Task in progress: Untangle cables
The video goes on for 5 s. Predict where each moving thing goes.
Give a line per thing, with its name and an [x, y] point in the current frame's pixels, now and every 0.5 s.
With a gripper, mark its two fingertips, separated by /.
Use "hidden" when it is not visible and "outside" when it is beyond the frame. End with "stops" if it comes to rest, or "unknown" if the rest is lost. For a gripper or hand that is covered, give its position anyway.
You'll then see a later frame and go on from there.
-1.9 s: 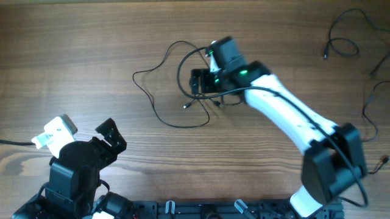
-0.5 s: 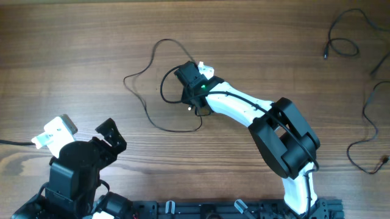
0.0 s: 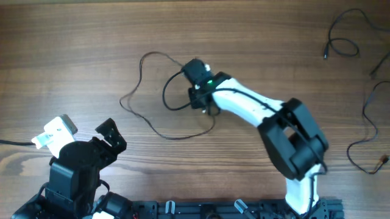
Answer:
thin black USB cable: [168, 99] [271, 38] [268, 41] [266, 44] [269, 44] [273, 44] stops
robot's right gripper: [202, 96]/[203, 96] [285, 7]/[285, 7] [283, 25]/[283, 25] [291, 46]/[291, 46] [280, 33]/[309, 26] outside [293, 1]/outside [316, 54]/[372, 41] [347, 123]/outside [370, 190]/outside outside

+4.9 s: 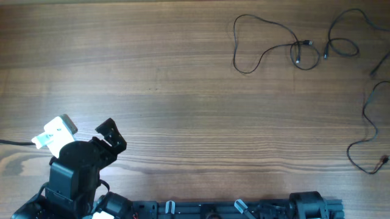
robot's right gripper: outside outside [308, 158]/[372, 165] [277, 131]/[323, 112] [283, 111]/[318, 104] [273, 112]/[301, 109] [271, 113]/[299, 111] [271, 113]/[299, 111] [277, 113]/[310, 109] stops

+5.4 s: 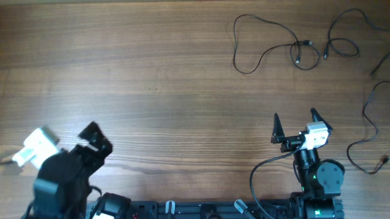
robot's left gripper: [68, 147]/[97, 123] [34, 196]/[51, 170] [41, 215]/[59, 188] [35, 208]/[49, 183] [63, 147]/[77, 127] [92, 118]/[113, 108] [103, 118]/[131, 114] [102, 117]/[133, 116] stops

